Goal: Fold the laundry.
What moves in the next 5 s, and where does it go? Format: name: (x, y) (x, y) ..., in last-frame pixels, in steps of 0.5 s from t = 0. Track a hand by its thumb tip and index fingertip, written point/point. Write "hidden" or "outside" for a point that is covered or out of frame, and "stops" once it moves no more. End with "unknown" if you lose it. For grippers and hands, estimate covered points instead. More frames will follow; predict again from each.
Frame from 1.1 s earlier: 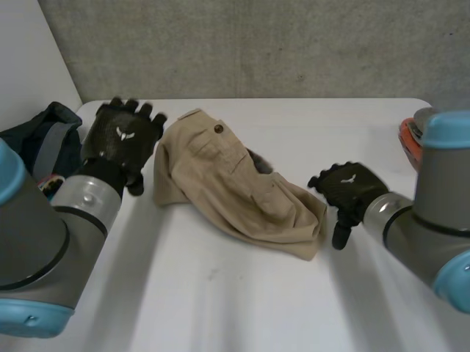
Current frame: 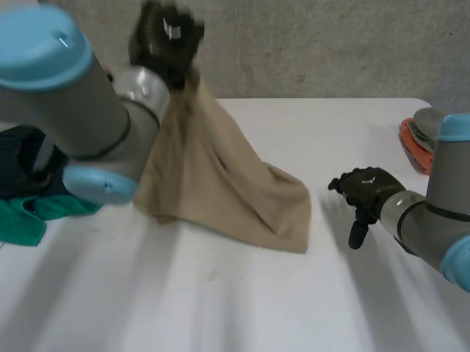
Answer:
khaki shorts: (217, 180) (258, 209) (260, 215) (254, 203) (249, 189) (243, 178) (236, 175) (238, 178) (256, 193) (255, 197) (260, 185)
left robot hand: (185, 82)/(198, 62) (286, 126)/(327, 50) (204, 200)/(240, 130) (203, 192)/(237, 128) (246, 156)/(282, 91) (249, 145)/(283, 89) (182, 178)/(205, 147) (142, 200)/(158, 177) (148, 203)/(169, 154) (146, 221)/(167, 158) (174, 203)/(188, 174)
right robot hand: (354, 246)/(330, 188) (391, 211)/(377, 152) (362, 234)/(320, 178) (364, 234)/(321, 178) (383, 220)/(350, 163) (372, 213)/(348, 162) (307, 219)/(292, 183) (285, 210)/(274, 179) (339, 174)/(324, 129) (350, 238)/(320, 185) (324, 213)/(307, 185)

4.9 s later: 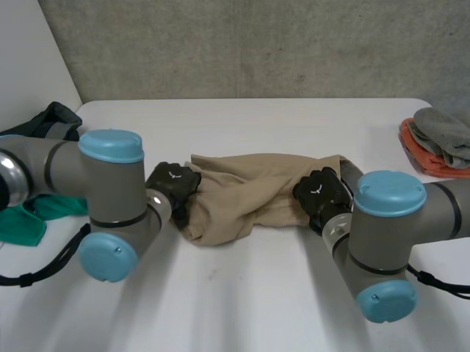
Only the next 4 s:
khaki shorts: (261, 194) (253, 138) (287, 118) (301, 122) (301, 142) (294, 164) (268, 175) (243, 191) (221, 71)
left robot hand: (182, 223)/(197, 192) (129, 98)/(139, 79) outside outside (209, 197)/(214, 153) (213, 189)/(219, 158) (154, 136)/(156, 119) (138, 137)/(147, 122) (109, 33)/(118, 25)
right robot hand: (316, 227)/(298, 198) (369, 135)/(351, 117) (377, 53)/(366, 38) (358, 45)/(346, 28) (320, 86)/(302, 66) (293, 105)/(272, 80) (328, 126)/(312, 105) (332, 145)/(316, 128) (325, 53)/(316, 33)

